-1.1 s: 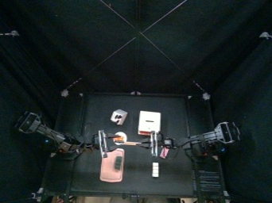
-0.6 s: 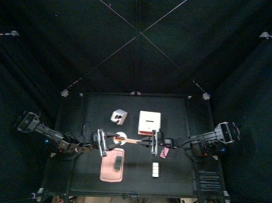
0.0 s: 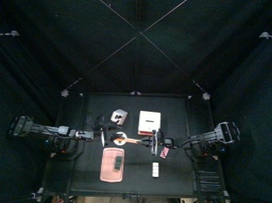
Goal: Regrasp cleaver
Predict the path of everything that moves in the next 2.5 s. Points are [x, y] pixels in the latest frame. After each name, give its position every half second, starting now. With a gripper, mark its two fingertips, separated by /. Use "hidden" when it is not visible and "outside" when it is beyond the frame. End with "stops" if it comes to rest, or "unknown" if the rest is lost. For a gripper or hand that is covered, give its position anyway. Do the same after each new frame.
orange cleaver with black handle: [128, 140] [128, 140] [128, 143] [126, 145] [124, 146] [123, 146]
robot's left gripper: [120, 128]/[121, 137] [112, 124]/[116, 133] [113, 135]/[112, 145] [113, 141]/[110, 151] [115, 139]/[113, 149] [115, 141]/[112, 150]
robot's right gripper: [139, 144]/[139, 143] [139, 143]/[139, 142] [139, 144]/[139, 143] [137, 145]/[137, 144] [133, 147]/[133, 146] [133, 147]/[133, 146]

